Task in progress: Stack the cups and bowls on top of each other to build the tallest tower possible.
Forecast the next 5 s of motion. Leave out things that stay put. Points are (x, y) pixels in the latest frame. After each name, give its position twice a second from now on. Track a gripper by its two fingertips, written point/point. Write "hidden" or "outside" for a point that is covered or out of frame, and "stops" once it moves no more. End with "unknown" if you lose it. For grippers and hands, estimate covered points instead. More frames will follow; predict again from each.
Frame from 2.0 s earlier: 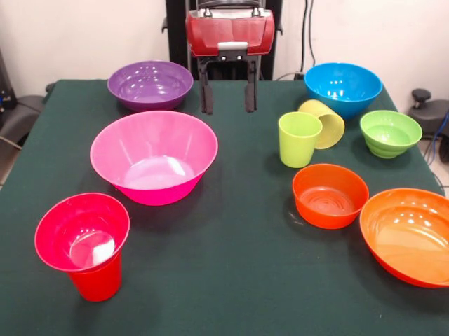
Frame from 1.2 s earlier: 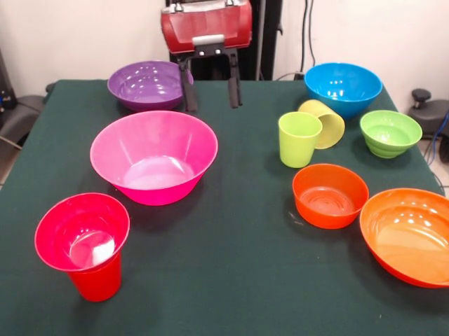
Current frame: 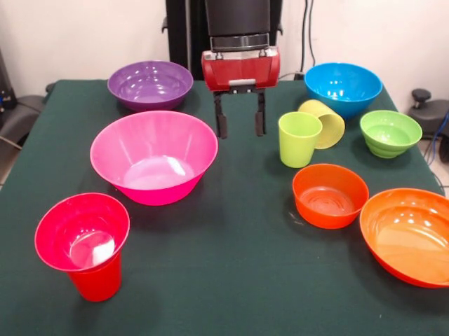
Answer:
gripper: (258, 134)/(230, 136) (229, 132)/(201, 132) (208, 134)/(181, 133) (208, 145)/(182, 143) (208, 143)/(183, 142) (200, 127)/(173, 126) (216, 124)/(189, 125) (235, 127)/(207, 128) (256, 143)/(230, 144) (252, 159)/(226, 158) (224, 153)/(199, 151)

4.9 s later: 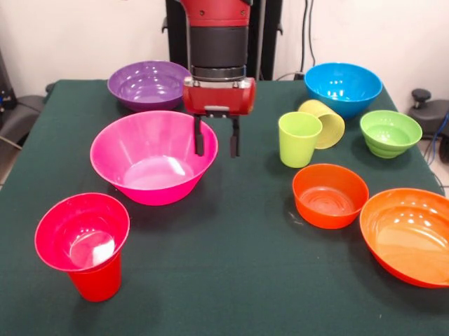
gripper: (233, 156)/(207, 154) (200, 140)/(173, 137) (202, 143)/(176, 141) (212, 150)/(187, 148) (219, 155)/(194, 153) (223, 158)/(200, 157) (230, 164)/(207, 163) (229, 170)/(206, 169) (218, 167)/(194, 165) (202, 162)/(178, 160) (194, 160)/(170, 157)

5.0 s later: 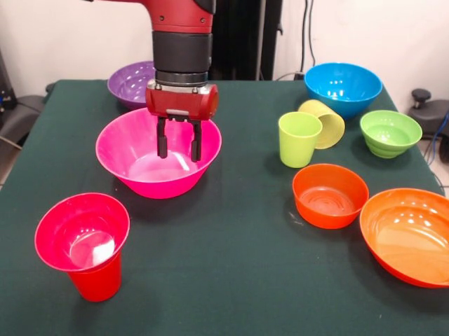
large pink bowl: (159, 152) (159, 152) (159, 152) (159, 152) (159, 152) (152, 151) (141, 150) (129, 148) (124, 148) (119, 147) (118, 147)
gripper: (194, 160)/(170, 157) (190, 161)/(166, 158) (194, 163)/(170, 160) (206, 169)/(181, 167) (223, 176)/(199, 175) (219, 176)/(197, 174) (203, 177)/(185, 175) (188, 177)/(174, 174) (183, 175)/(166, 171) (179, 174)/(158, 169) (179, 174)/(158, 169)

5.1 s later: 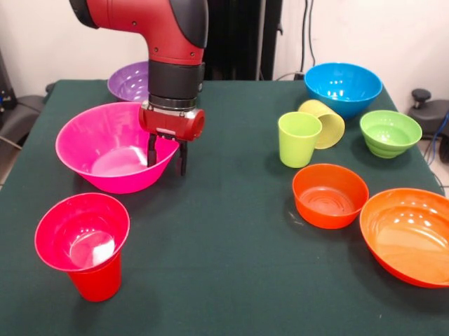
large pink bowl: (118, 147) (118, 147) (114, 146) (100, 146) (95, 149) (90, 148) (81, 104) (86, 67) (83, 60) (86, 42) (85, 25)
gripper: (179, 174)/(158, 169) (178, 174)/(158, 168) (174, 172)/(158, 168) (157, 166)/(150, 164) (148, 163)/(146, 162) (138, 150)/(138, 150) (126, 111)/(126, 111) (122, 79)/(122, 79) (120, 73)/(120, 73) (131, 54)/(131, 54) (126, 42)/(126, 42)

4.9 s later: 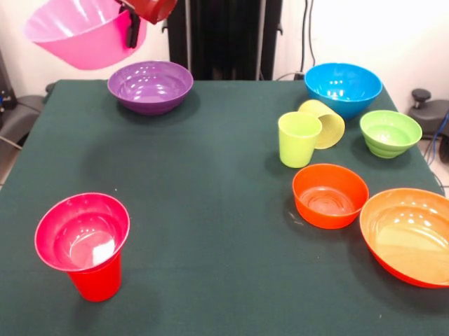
large pink bowl: (86, 27) (79, 17) (66, 18) (56, 32) (45, 58) (30, 85) (26, 108) (47, 133) (56, 151) (52, 163) (52, 174)
gripper: (127, 44)/(127, 44) (121, 35)/(121, 35) (108, 36)/(108, 36) (100, 55)/(100, 55) (85, 81)/(85, 81) (63, 115)/(63, 115) (61, 142)/(61, 142) (88, 172)/(88, 172) (96, 190)/(96, 190) (90, 200)/(90, 200) (90, 215)/(90, 215)

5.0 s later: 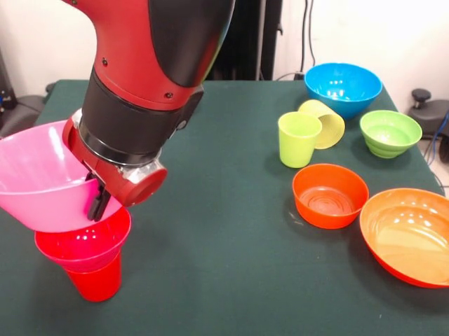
large pink bowl: (52, 174) (52, 179) (52, 180) (55, 181) (63, 184) (69, 187) (70, 186) (78, 181) (81, 180) (100, 180) (121, 178)
small magenta bowl: (83, 236) (82, 237) (82, 237) (83, 238) (85, 240) (84, 241) (83, 240) (85, 235) (87, 233) (92, 231) (93, 228)
gripper: (90, 214)/(90, 214) (93, 219)/(93, 219) (90, 221)/(90, 221) (91, 221)/(91, 221) (102, 224)/(102, 224) (113, 230)/(113, 230) (108, 229)/(108, 229) (115, 240)/(92, 214) stops

